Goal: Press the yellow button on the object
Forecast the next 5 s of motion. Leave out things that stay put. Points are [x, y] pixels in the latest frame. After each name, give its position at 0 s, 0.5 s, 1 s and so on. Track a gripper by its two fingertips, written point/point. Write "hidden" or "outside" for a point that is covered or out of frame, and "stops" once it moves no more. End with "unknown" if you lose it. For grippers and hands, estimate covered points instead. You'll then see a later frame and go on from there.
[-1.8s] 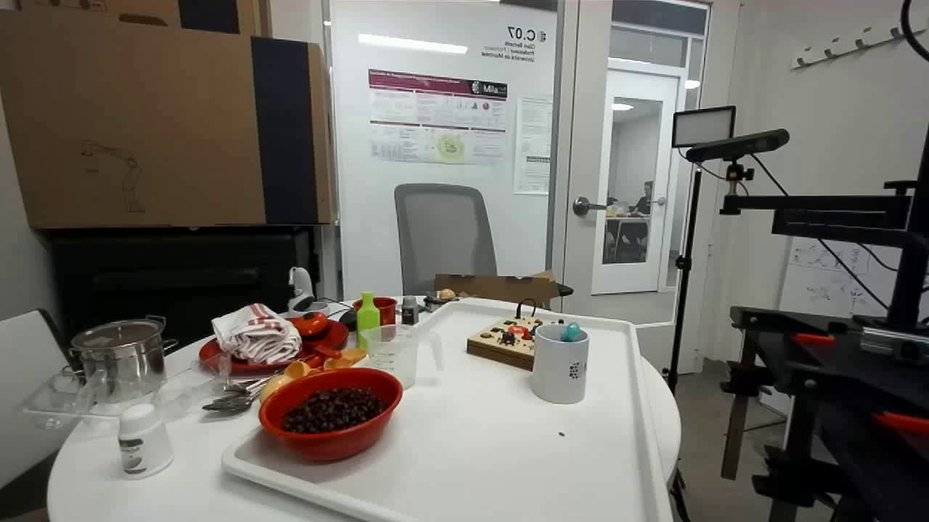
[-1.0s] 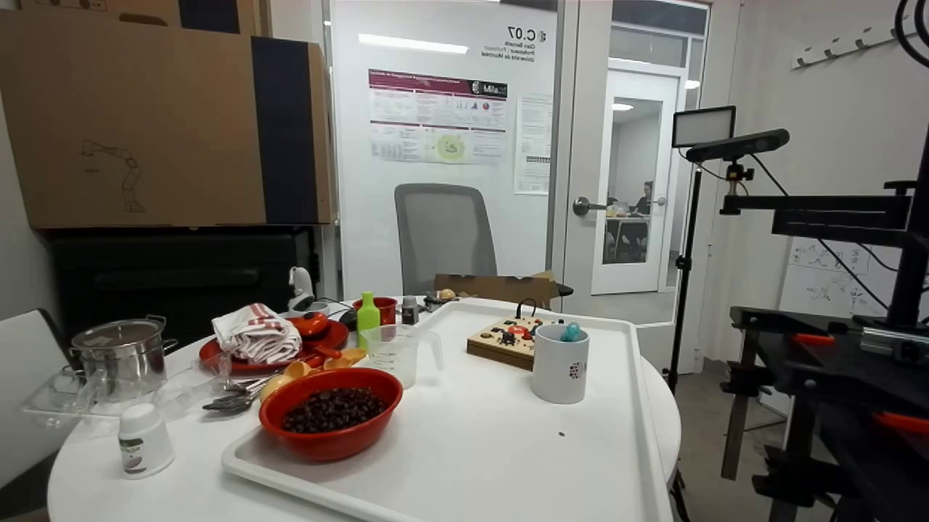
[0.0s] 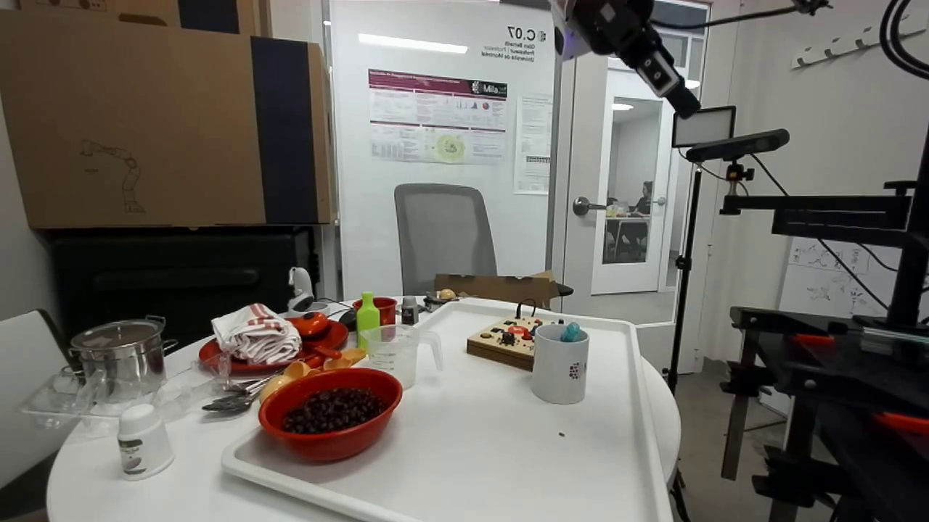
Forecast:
gripper: [693, 113]/[671, 94] [689, 141]/[660, 129] [593, 165]/[553, 152] [556, 180]/[516, 173] [543, 190]/[513, 187] [527, 226]/[507, 236] [524, 239]/[501, 251] [527, 252]/[504, 266] [506, 276]/[489, 287] [496, 291]/[493, 293] [494, 302]/[492, 304]

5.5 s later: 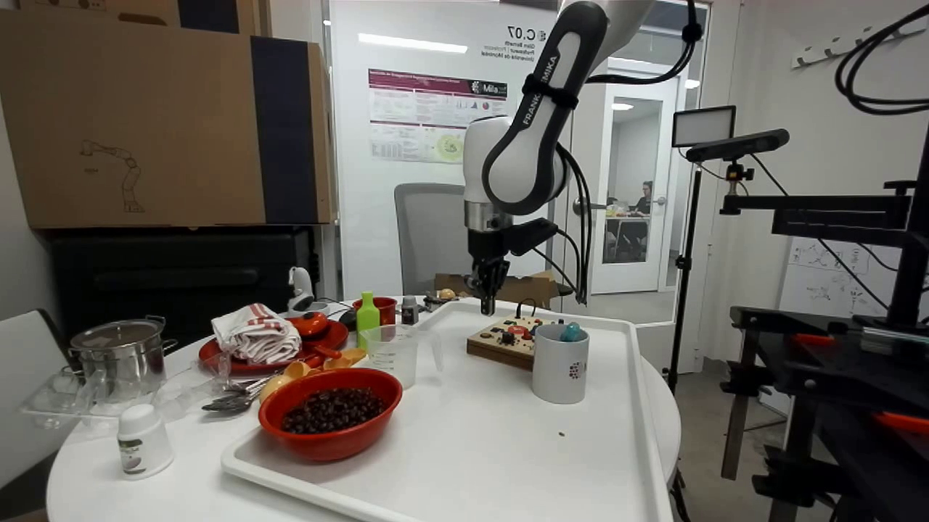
gripper: [490, 313]/[487, 315] [489, 319]/[487, 321] [490, 324]/[488, 326] [490, 326]/[488, 328] [490, 329]/[488, 331] [491, 334]/[489, 336] [491, 335]/[489, 337] [492, 336]/[490, 338] [493, 336]/[491, 338] [475, 322]/[473, 323] [462, 260]/[460, 261]

